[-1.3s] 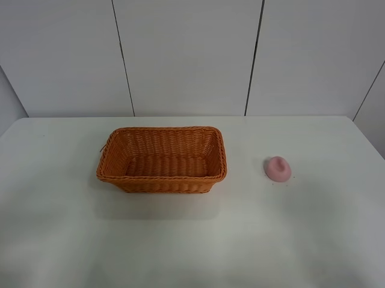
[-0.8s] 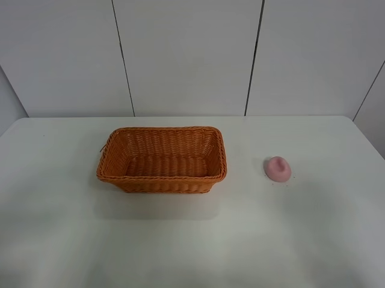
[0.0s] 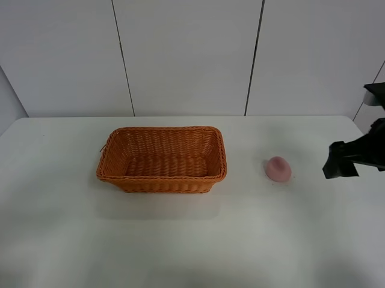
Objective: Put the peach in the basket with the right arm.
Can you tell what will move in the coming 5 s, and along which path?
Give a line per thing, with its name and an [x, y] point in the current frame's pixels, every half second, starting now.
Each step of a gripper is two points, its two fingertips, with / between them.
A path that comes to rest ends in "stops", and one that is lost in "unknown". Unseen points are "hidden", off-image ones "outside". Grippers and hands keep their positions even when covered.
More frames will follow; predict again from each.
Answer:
pink peach: [278, 169] [278, 169] [278, 169] [282, 159] [287, 134] [283, 111] [236, 99] [177, 135] [177, 166] stops
black robot gripper: [327, 178]/[380, 170] [282, 159]/[322, 154] [264, 165]/[300, 160] [270, 165]/[300, 160] [281, 140]/[300, 133] [282, 116]/[291, 108] [235, 104]/[244, 97] [175, 139]/[184, 130] [162, 168]/[191, 154] [155, 135]/[191, 119] [176, 109]/[213, 97]

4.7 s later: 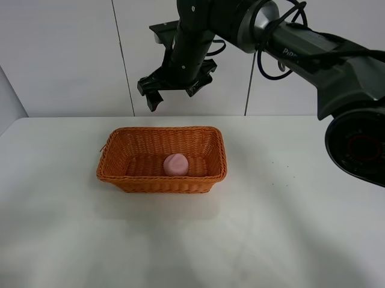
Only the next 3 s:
black robot gripper: [152, 111]/[190, 96] [196, 106]/[231, 97] [266, 94]/[302, 92] [281, 105]/[318, 104] [323, 177]/[375, 172] outside outside

